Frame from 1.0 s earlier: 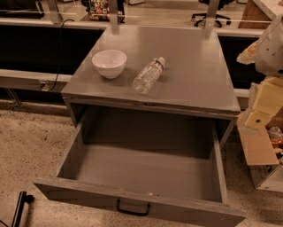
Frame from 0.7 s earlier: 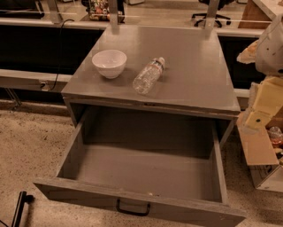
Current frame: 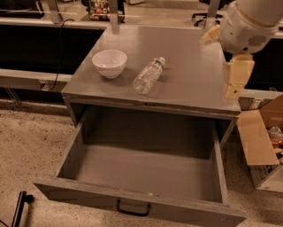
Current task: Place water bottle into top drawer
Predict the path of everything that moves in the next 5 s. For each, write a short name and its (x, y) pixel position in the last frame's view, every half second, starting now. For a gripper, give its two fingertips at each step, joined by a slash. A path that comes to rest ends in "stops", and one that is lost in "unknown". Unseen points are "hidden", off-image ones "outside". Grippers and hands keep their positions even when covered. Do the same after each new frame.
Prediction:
clear plastic water bottle: (149, 76) (149, 76) (149, 76) (149, 76) (149, 76) (151, 76) (153, 77) (157, 73) (169, 71) (174, 90) (177, 105)
robot gripper: (201, 43)/(230, 100) (197, 40)/(232, 97) (182, 45)/(223, 94) (162, 55)/(209, 90) (142, 65)/(196, 86) (141, 72)/(180, 86) (141, 80)/(165, 87) (145, 75)/(164, 86) (154, 72)/(170, 87) (159, 87)/(171, 109) (161, 99)/(171, 124)

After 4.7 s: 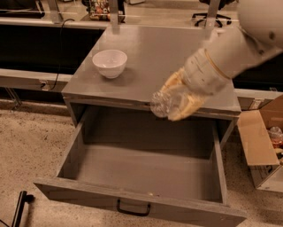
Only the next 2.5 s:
clear plastic water bottle: (175, 99) (178, 107) (177, 126) (178, 148) (182, 157) (179, 156)
robot gripper: (159, 94)/(170, 119) (162, 102)/(171, 126) (163, 121)/(171, 141) (167, 143)/(173, 159) (169, 150)/(174, 166) (169, 147)/(174, 167)

